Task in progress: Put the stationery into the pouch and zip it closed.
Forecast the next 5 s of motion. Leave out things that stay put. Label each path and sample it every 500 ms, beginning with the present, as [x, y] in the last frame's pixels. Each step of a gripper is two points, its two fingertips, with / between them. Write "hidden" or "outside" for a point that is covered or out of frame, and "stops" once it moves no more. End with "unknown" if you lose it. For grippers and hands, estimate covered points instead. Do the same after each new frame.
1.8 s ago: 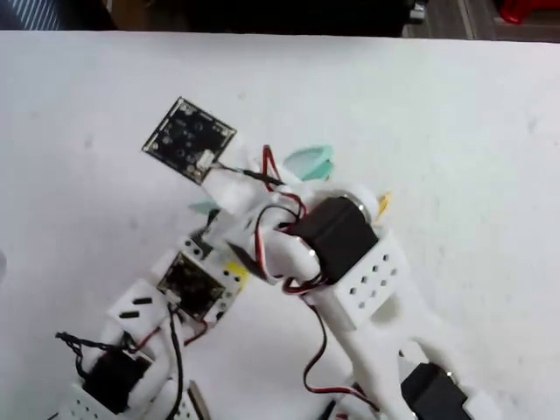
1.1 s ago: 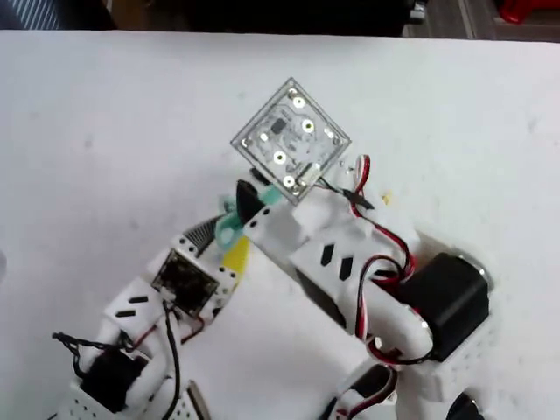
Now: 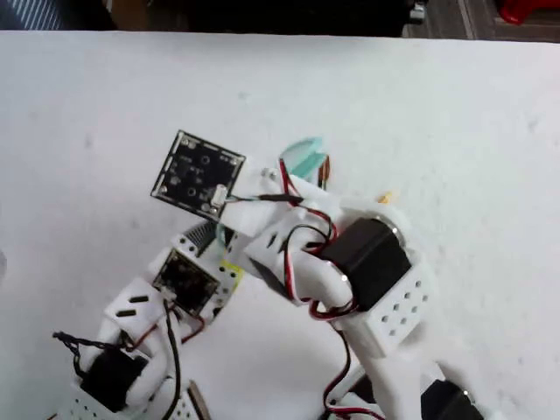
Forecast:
teal mesh zipper pouch: [264, 203] [264, 202] [263, 200] [261, 199] [257, 201] [255, 200] [255, 198] [255, 196] [254, 195] [244, 194] [231, 193]
left gripper: [227, 214]/[247, 229] [229, 213]/[257, 232] [232, 214]/[260, 232] [229, 216]/[253, 234] [221, 218]/[244, 231] [221, 217]/[244, 225] [221, 217]/[244, 224] [220, 218]/[243, 225] [220, 219]/[243, 225] [208, 214]/[231, 218] [193, 207]/[216, 209]
right gripper: [217, 219]/[226, 208] [225, 206]/[232, 199] [225, 197]/[231, 192] [217, 194]/[224, 190] [219, 179]/[226, 175] [229, 166]/[236, 161] [237, 154]/[244, 149] [263, 133]/[270, 129] [282, 116]/[291, 112] [317, 111]/[351, 107] [358, 116]/[418, 112]

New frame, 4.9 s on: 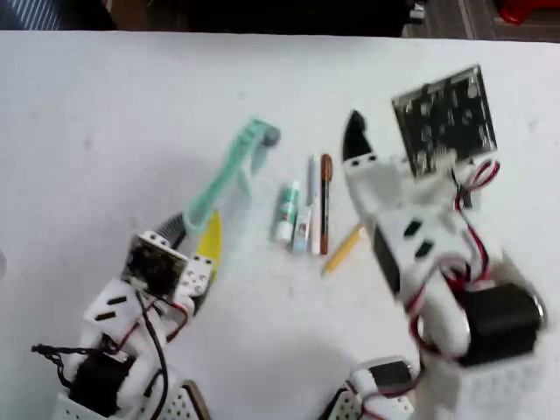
teal mesh zipper pouch: [233, 193] [223, 188] [217, 184] stops
yellow pen: [357, 234] [357, 234] [357, 234] [357, 234] [358, 234] [361, 234] [364, 234] [364, 234] [364, 234] [364, 234] [375, 197]
left gripper: [194, 208]/[217, 210] [182, 202]/[209, 200] [179, 190]/[207, 186] [185, 183]/[210, 180] [184, 191]/[208, 186] stops
right gripper: [355, 110]/[417, 105] [373, 155]/[424, 157] [380, 189]/[421, 195] [374, 202]/[407, 207] [377, 205]/[403, 212] [382, 205]/[399, 213] [386, 205]/[396, 213] [386, 205]/[396, 213] [386, 205]/[396, 213] [386, 205]/[396, 213] [396, 160]/[409, 166]

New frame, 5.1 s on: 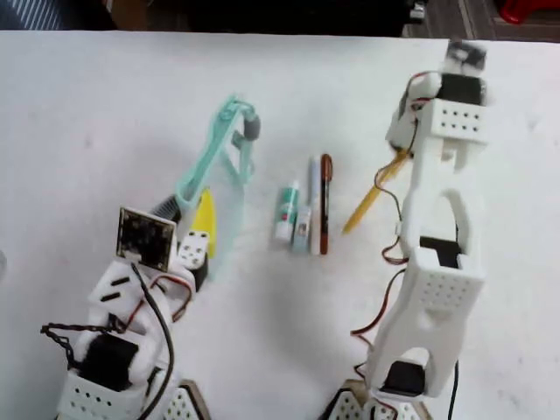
yellow pen: [378, 188] [415, 144] [401, 159] [364, 160] [238, 104] hidden hidden hidden hidden hidden hidden
left gripper: [184, 191]/[208, 186] [184, 191]/[208, 188] [185, 192]/[217, 192] [186, 194]/[224, 195] [187, 198]/[228, 200] stops
right gripper: [399, 149]/[412, 155] [437, 100]/[452, 106] [414, 121]/[444, 119] [367, 125]/[406, 116] [222, 60]/[251, 46] [188, 69]/[221, 49] [183, 96]/[224, 69] [178, 123]/[226, 89] [291, 73]/[343, 52] [353, 88]/[404, 85] [344, 132]/[385, 132]

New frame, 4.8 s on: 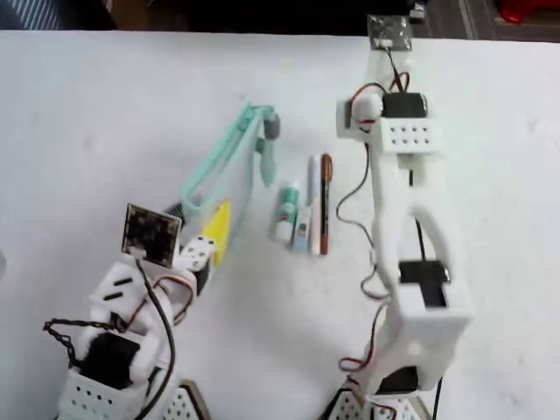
brown and black marker: [326, 204] [325, 204] [325, 204] [325, 204] [328, 202] [328, 202] [328, 202] [351, 158] [379, 104] [412, 175] [359, 175]
right gripper: [348, 128]/[392, 128] [338, 139]/[374, 139] [327, 151]/[356, 150] [317, 163]/[338, 161] [326, 163]/[337, 163] [326, 163]/[337, 163] [326, 163]/[337, 163] [355, 100]/[374, 101] [391, 23]/[420, 23] [441, 109]/[484, 97] [375, 102]/[412, 91]

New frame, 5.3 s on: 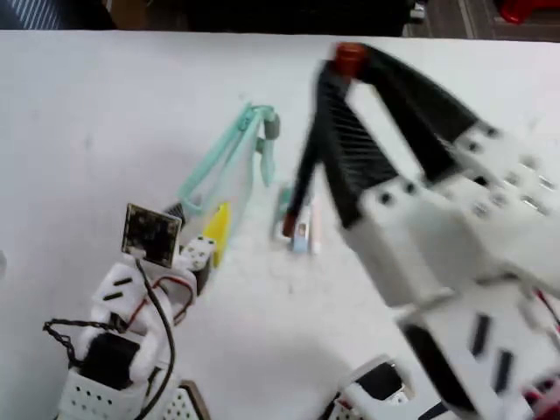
teal mesh zipper pouch: [227, 185] [229, 185] [229, 185] [229, 185] [229, 185] [229, 184] [228, 184] [205, 181] [205, 181] [205, 181] [217, 183]
brown and black marker: [318, 140] [226, 137] [216, 137] [210, 148] hidden hidden hidden hidden hidden hidden hidden
left gripper: [187, 199]/[228, 200] [192, 200]/[237, 207] [192, 200]/[237, 207] [192, 200]/[237, 207] [192, 200]/[237, 207] [190, 200]/[234, 206] [189, 200]/[232, 206] [164, 199]/[210, 196] [164, 199]/[210, 196] [164, 199]/[210, 196] [175, 204]/[221, 203]
right gripper: [328, 62]/[364, 48] [206, 60]/[235, 45] [198, 68]/[224, 55] [193, 86]/[221, 72] [220, 113]/[268, 85] [288, 105]/[347, 85] [315, 110]/[371, 100] [303, 149]/[343, 144] [296, 168]/[324, 164] [310, 165]/[322, 163] [310, 165]/[322, 163]

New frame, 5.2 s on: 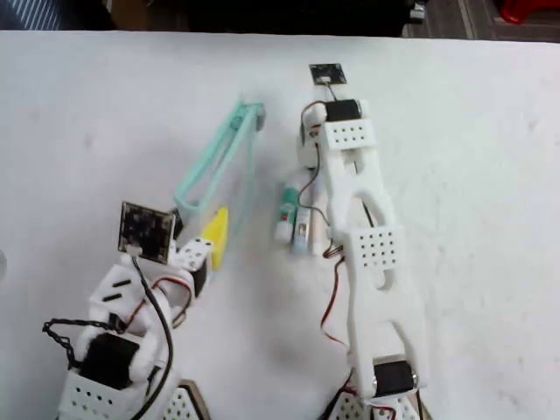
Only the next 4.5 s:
teal mesh zipper pouch: [221, 184] [223, 185] [223, 186] [223, 186] [223, 186] [235, 188] [244, 190] stops
pastel blue and pink pen: [318, 207] [318, 207] [335, 214] [356, 222] [377, 231] [373, 191] [325, 147] [267, 137] [245, 144] hidden
left gripper: [179, 206]/[225, 206] [181, 207]/[226, 208] [181, 208]/[227, 209] [181, 208]/[227, 209] [181, 208]/[227, 210] [191, 212]/[236, 216] [199, 215]/[242, 220] stops
right gripper: [310, 165]/[322, 163] [310, 165]/[322, 163] [332, 175]/[350, 170] [360, 189]/[384, 180] [388, 202]/[418, 189] [394, 156]/[426, 149] [350, 101]/[380, 100] [284, 80]/[310, 81] [233, 107]/[271, 91] [213, 136]/[269, 98]

